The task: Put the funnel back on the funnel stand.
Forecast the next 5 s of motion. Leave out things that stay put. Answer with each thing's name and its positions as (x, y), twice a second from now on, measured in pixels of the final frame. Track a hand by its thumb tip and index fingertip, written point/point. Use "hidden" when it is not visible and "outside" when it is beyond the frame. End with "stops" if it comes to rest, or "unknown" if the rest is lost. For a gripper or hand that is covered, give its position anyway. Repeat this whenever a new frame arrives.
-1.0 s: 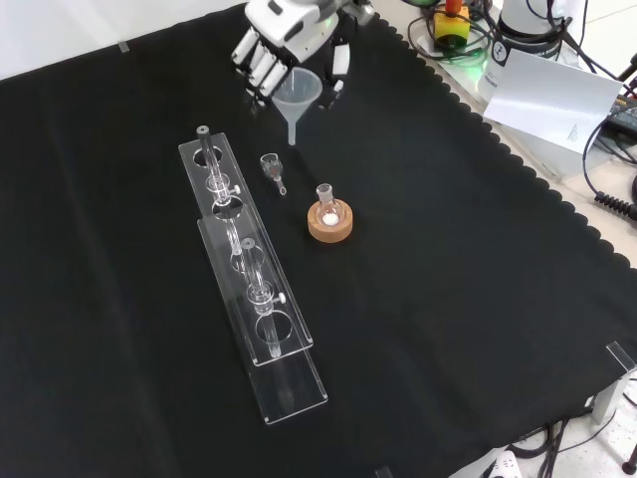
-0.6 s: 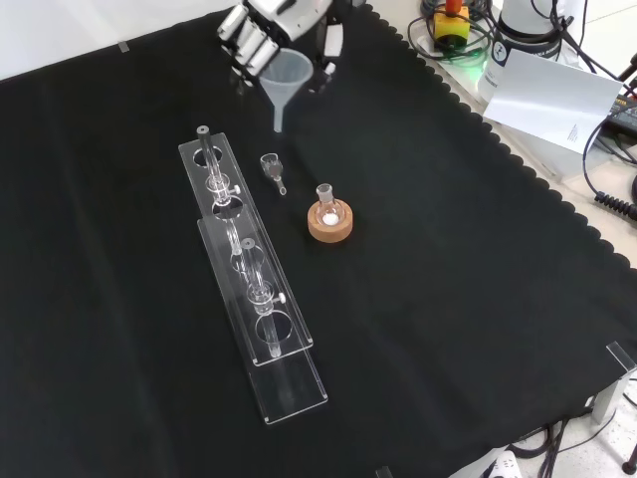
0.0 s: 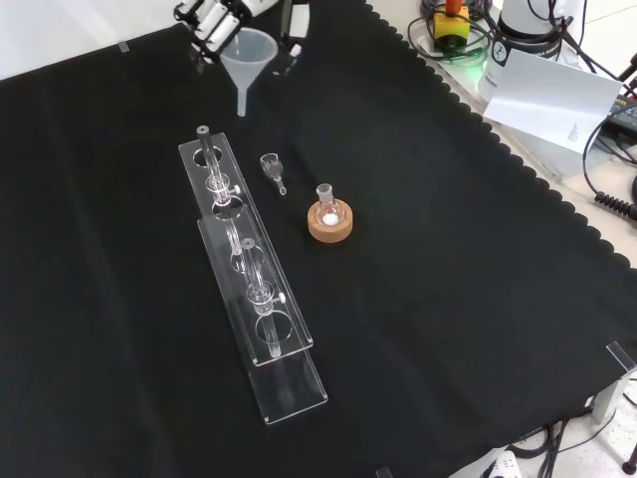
translucent plastic funnel: (247, 63) (212, 65) (212, 78) (212, 86) (213, 93) (212, 97) (212, 100) (211, 102) (212, 111) (208, 127) (203, 142)
white five-fingered robot hand: (279, 73)/(200, 68) (244, 77)/(165, 73) (244, 89)/(165, 88) (244, 96)/(166, 98) (244, 105)/(166, 106) (242, 108)/(167, 111) (241, 111)/(167, 115) (240, 114)/(166, 118) (241, 123)/(168, 128) (238, 130)/(164, 139) (237, 130)/(157, 141)

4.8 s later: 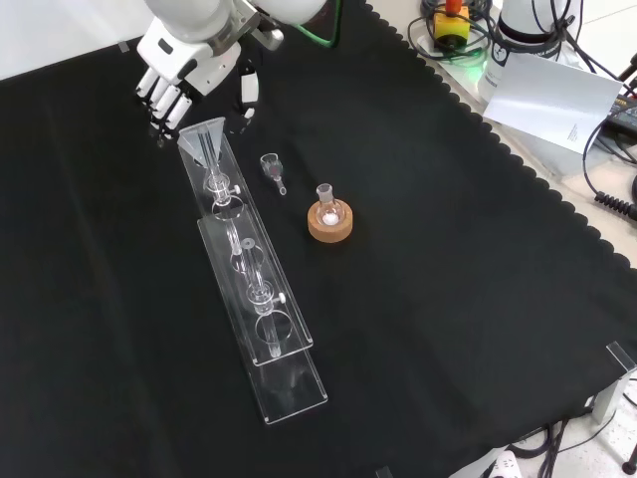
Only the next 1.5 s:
white five-fingered robot hand: (236, 131)/(160, 143) (239, 127)/(152, 137) (251, 95)/(161, 97) (261, 70)/(167, 65)

